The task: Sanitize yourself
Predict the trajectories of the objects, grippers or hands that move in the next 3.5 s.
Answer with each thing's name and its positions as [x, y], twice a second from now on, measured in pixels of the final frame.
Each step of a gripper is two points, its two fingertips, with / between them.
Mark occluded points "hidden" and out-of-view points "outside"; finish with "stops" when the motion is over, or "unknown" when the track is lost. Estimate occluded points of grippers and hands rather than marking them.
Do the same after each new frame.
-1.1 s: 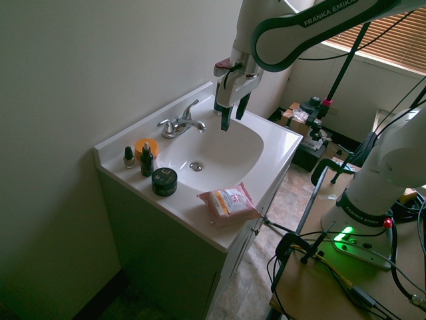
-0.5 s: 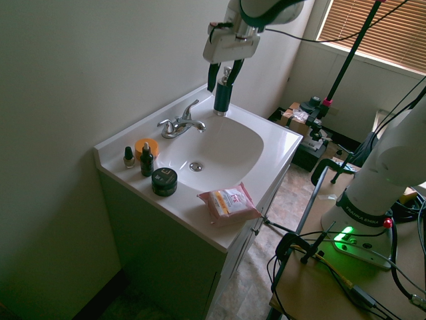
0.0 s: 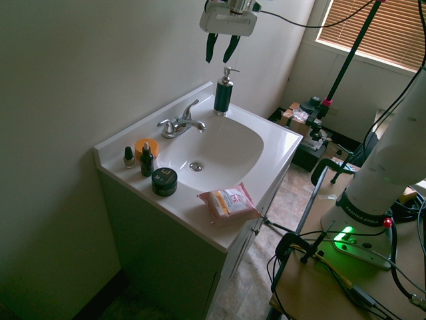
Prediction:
robot gripper: [208, 62]/[224, 62] [218, 58]/[227, 59] [225, 62]/[227, 63] [232, 70]/[234, 71] [229, 69]/[231, 69] [227, 71]/[229, 72] [227, 75]/[229, 76] [226, 78]/[228, 79]

